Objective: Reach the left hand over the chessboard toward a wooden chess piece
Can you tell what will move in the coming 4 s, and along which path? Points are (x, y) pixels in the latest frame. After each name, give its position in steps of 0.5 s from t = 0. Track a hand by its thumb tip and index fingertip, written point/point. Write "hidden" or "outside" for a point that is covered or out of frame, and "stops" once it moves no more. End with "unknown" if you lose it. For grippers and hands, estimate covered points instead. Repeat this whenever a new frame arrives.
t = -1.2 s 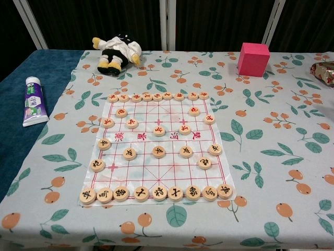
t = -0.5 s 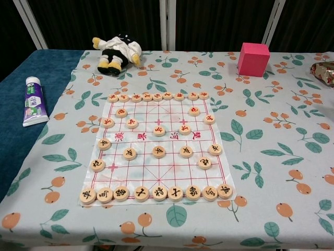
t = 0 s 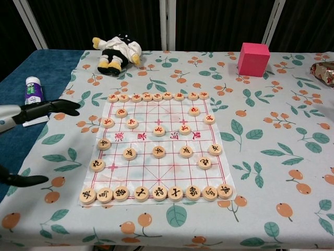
round wooden chess piece with black character: (104, 144) (104, 144) (104, 144) (104, 144) (104, 144) (104, 141) (104, 133) stops
left robot hand: (48, 179)/(79, 114) (79, 153)/(98, 110) (94, 150)/(107, 122) (101, 152)/(109, 130) (104, 153)/(109, 135) (103, 148)/(108, 135) (103, 139)/(108, 127) (104, 136)/(109, 124) (101, 131)/(111, 116)

